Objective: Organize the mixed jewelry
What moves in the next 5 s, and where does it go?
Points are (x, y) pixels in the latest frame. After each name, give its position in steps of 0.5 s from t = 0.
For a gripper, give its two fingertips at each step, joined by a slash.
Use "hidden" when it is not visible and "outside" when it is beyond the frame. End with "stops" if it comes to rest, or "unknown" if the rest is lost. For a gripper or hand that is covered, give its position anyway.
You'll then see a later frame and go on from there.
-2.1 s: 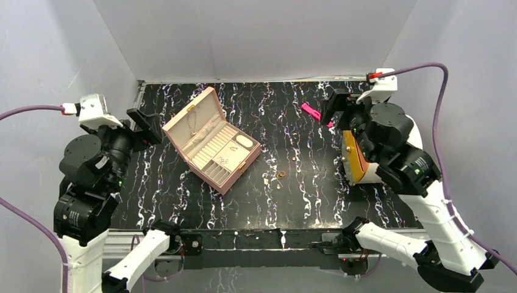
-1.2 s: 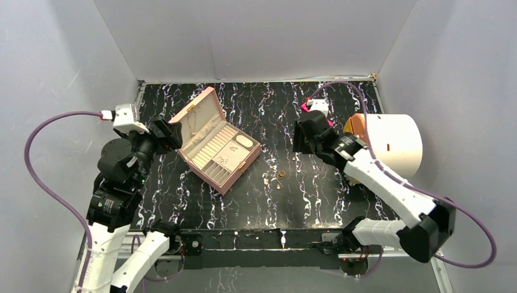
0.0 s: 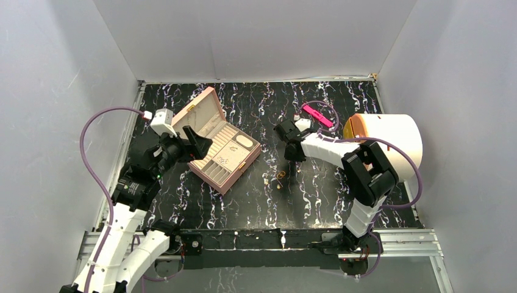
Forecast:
small earring: hidden (296, 159) (296, 159) (296, 159) (296, 159) (276, 149) (261, 147) (252, 147) (248, 147) stops
robot's left gripper: (193, 141)/(211, 140) (195, 143)/(213, 141) (196, 144)/(214, 142) (197, 146)/(214, 144) (197, 147)/(214, 144) (208, 148)/(224, 145) (233, 145)/(241, 141) (239, 142)/(246, 139) (244, 143)/(247, 143) stops
robot's right gripper: (293, 158)/(296, 159) (294, 153)/(296, 153) (294, 155)/(296, 155) (295, 157)/(297, 157) (295, 157)/(295, 157) (278, 145)/(278, 145) (261, 146)/(261, 146) (253, 146)/(253, 146) (248, 145)/(248, 145) stops

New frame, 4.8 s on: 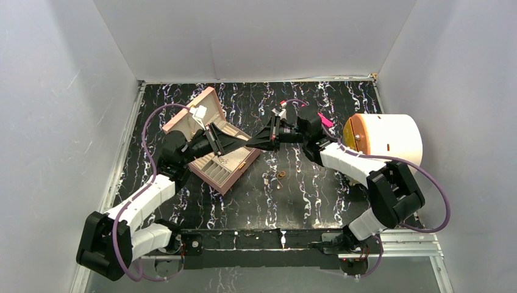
robot's left gripper: (246, 142)/(247, 142) (246, 142)/(247, 142) (246, 144)/(247, 143) (246, 143)/(247, 142) (246, 143)/(246, 143) (244, 142)/(245, 142) (239, 139)/(240, 139) (231, 135)/(234, 135) (227, 145)/(230, 146) (225, 149)/(227, 150) (223, 148)/(225, 149)
robot's right gripper: (246, 143)/(246, 143) (246, 143)/(246, 143) (245, 143)/(245, 143) (245, 143)/(245, 143) (246, 143)/(246, 143) (248, 137)/(249, 144) (258, 136)/(261, 144) (270, 151)/(278, 157) (278, 159)/(287, 163) stops

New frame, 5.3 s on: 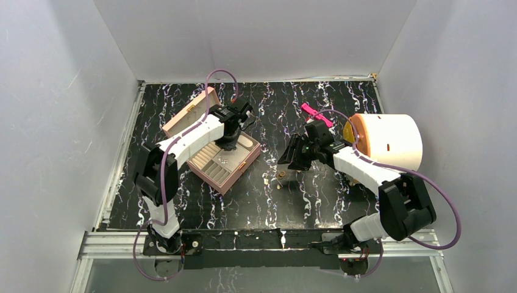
robot's left gripper: (222, 148)/(224, 149) (222, 148)/(224, 149) (221, 150)/(223, 151) (221, 149)/(224, 150) (221, 150)/(224, 151) (221, 150)/(224, 151) (220, 150)/(224, 151) (218, 145)/(225, 147) (208, 130)/(223, 131) (202, 145)/(221, 144) (205, 150)/(222, 149)
robot's right gripper: (278, 162)/(288, 166) (279, 162)/(288, 166) (279, 162)/(288, 167) (279, 162)/(288, 167) (279, 162)/(288, 167) (279, 162)/(289, 167) (279, 162)/(289, 167) (279, 162)/(289, 166) (278, 163)/(288, 165) (278, 177)/(287, 177) (275, 186)/(283, 185)

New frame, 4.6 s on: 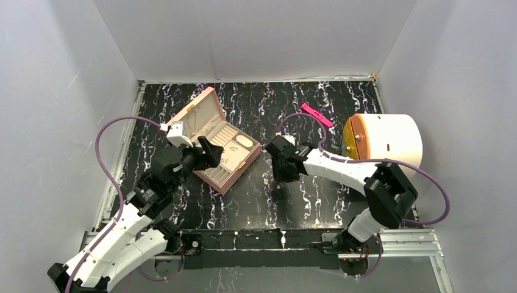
small earring: hidden hidden hidden hidden (298, 170) (298, 170) (298, 170) (297, 168) (288, 162) (272, 155) (263, 146)
robot's left gripper: (204, 148)/(222, 147) (204, 150)/(222, 148) (205, 150)/(223, 148) (207, 150)/(225, 148) (210, 151)/(228, 148) (211, 150)/(228, 148) (211, 150)/(228, 147) (211, 150)/(228, 147) (219, 149)/(235, 145) (238, 155)/(249, 148) (252, 156)/(257, 145)
robot's right gripper: (277, 181)/(286, 181) (275, 186)/(283, 185) (275, 186)/(282, 185) (284, 172)/(291, 172) (301, 166)/(306, 167) (299, 167)/(304, 168) (301, 168)/(302, 168) (301, 168)/(301, 168) (290, 157)/(290, 157) (271, 152)/(271, 152) (265, 147)/(265, 147)

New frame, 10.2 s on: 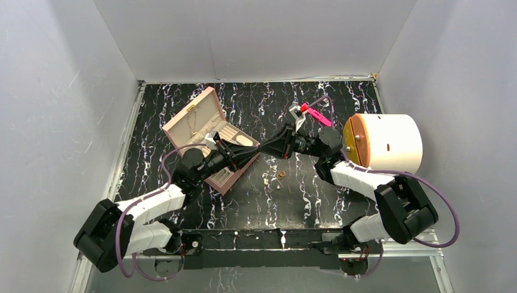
small earring: (258, 148) (258, 150) (252, 147) (233, 148) hidden hidden hidden hidden hidden hidden hidden
robot's left gripper: (258, 150)/(257, 147) (256, 151)/(256, 149) (248, 147)/(249, 146) (227, 145)/(230, 145) (222, 149)/(225, 149) stops
robot's right gripper: (257, 148)/(258, 147) (264, 148)/(266, 141) (275, 151)/(282, 150) (280, 161)/(288, 161) (280, 166)/(288, 166) stops

